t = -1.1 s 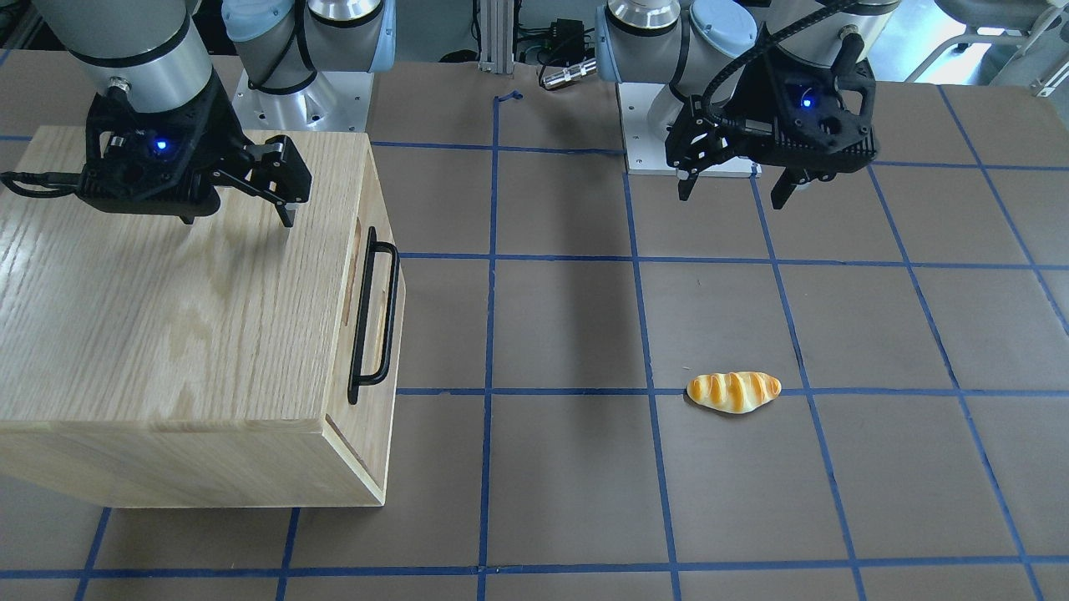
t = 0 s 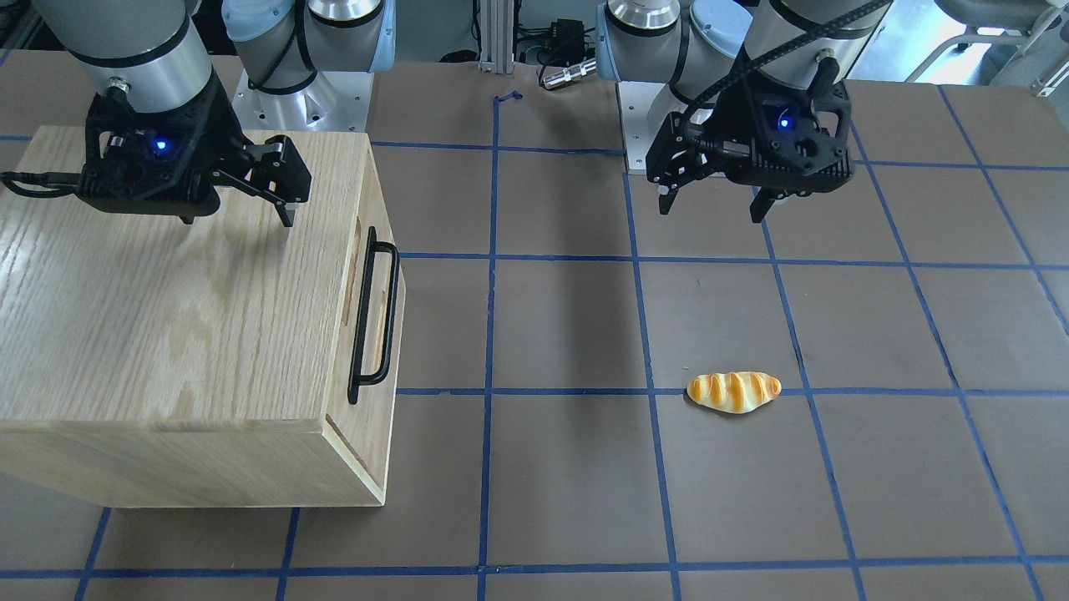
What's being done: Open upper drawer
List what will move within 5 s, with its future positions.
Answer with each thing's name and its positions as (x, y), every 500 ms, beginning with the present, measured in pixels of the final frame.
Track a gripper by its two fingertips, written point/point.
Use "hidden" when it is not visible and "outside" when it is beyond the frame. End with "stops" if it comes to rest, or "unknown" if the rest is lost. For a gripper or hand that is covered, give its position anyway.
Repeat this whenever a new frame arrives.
wooden drawer with black handle: (254, 307) (254, 307) (254, 307) (254, 307) (254, 307) (254, 307) (254, 307) (256, 307) (263, 307) (281, 307) (317, 307)
robot's left gripper: (747, 217)/(663, 210) (622, 266)/(544, 257) (508, 305)/(430, 294) (479, 318)/(402, 306) (472, 326)/(396, 314) (455, 327)/(380, 313) (454, 330)/(381, 316) (455, 332)/(383, 318) (461, 334)/(389, 319) (476, 338)/(403, 322) (516, 347)/(444, 334)

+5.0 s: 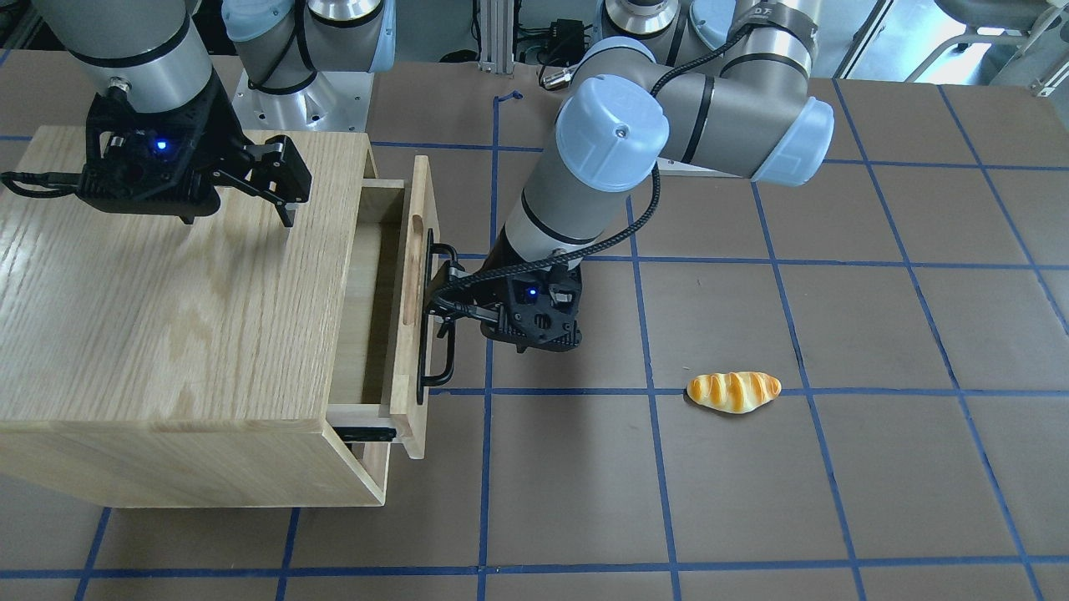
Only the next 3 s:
wooden drawer with black handle: (316, 307) (365, 307) (415, 307) (451, 307) (474, 307) stops
robot's left gripper: (514, 346)/(441, 333) (566, 353)/(494, 342) (615, 354)/(545, 346) (663, 346)/(594, 339) (692, 325)/(622, 320) (756, 273)/(682, 268) (815, 200)/(730, 194)

